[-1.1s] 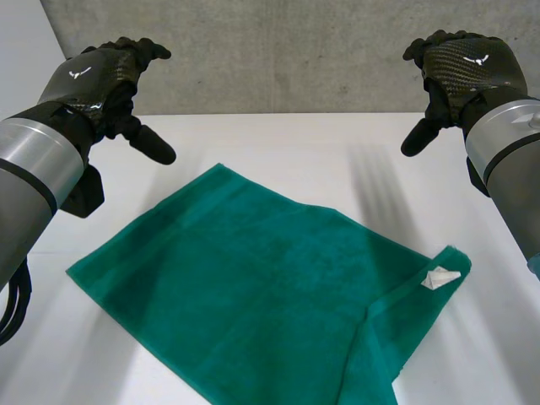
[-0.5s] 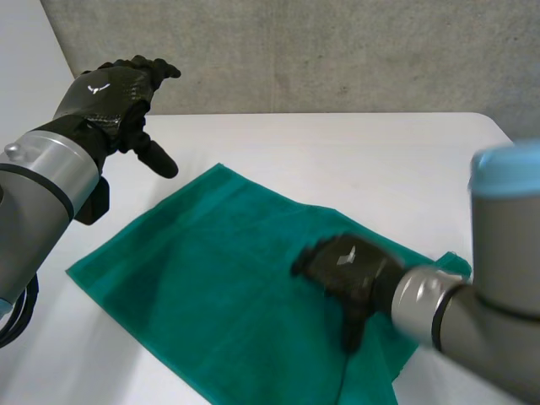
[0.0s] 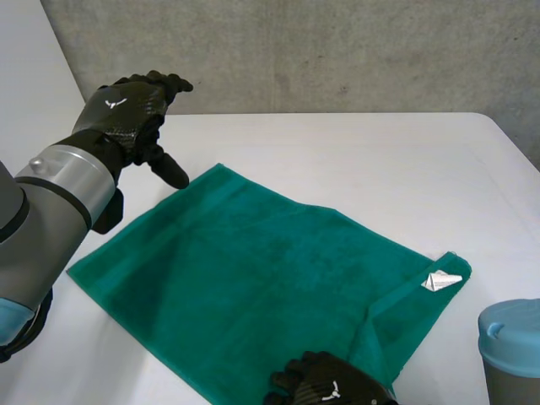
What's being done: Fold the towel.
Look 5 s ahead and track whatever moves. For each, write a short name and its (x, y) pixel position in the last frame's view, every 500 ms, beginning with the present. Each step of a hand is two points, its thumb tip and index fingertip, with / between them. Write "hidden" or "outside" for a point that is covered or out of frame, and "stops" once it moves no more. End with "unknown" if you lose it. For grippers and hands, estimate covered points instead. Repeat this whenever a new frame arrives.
green towel: (262, 291) (262, 291) (270, 275) (272, 277) (287, 240) (293, 222) (292, 171) (292, 121) (290, 97) (283, 180) (280, 236)
left hand: (185, 184)/(191, 87) (188, 188)/(193, 91) (190, 186)/(195, 89) (192, 190)/(197, 94) (158, 267)/(181, 191) (143, 252)/(145, 203) outside outside outside outside (98, 240)/(113, 208)
right hand: (325, 403)/(267, 402) (325, 400)/(290, 371) (395, 323)/(359, 257) (367, 340)/(343, 269) (381, 208)/(370, 172) (397, 184)/(381, 145) outside outside outside outside (449, 264)/(429, 239)

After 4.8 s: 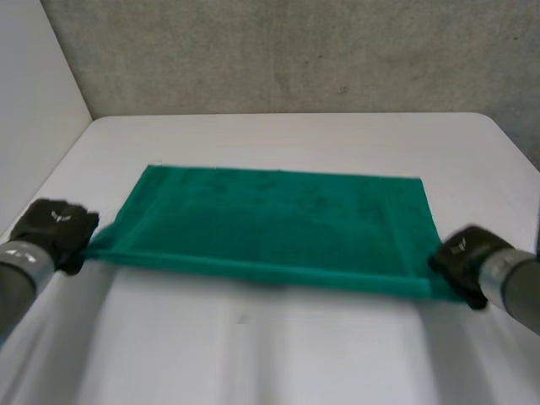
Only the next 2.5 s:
green towel: (278, 230) (283, 246) (292, 240) (297, 240) (302, 240) (306, 240)
left hand: (82, 256)/(94, 226) (123, 216)/(141, 181) (157, 210)/(173, 160) (148, 219)/(162, 161) (138, 228)/(152, 162) (131, 235)/(143, 163)
right hand: (456, 292)/(433, 264) (438, 221)/(424, 201) (429, 197)/(420, 160) (405, 192)/(386, 151) (382, 186)/(353, 142) (363, 181)/(326, 135)

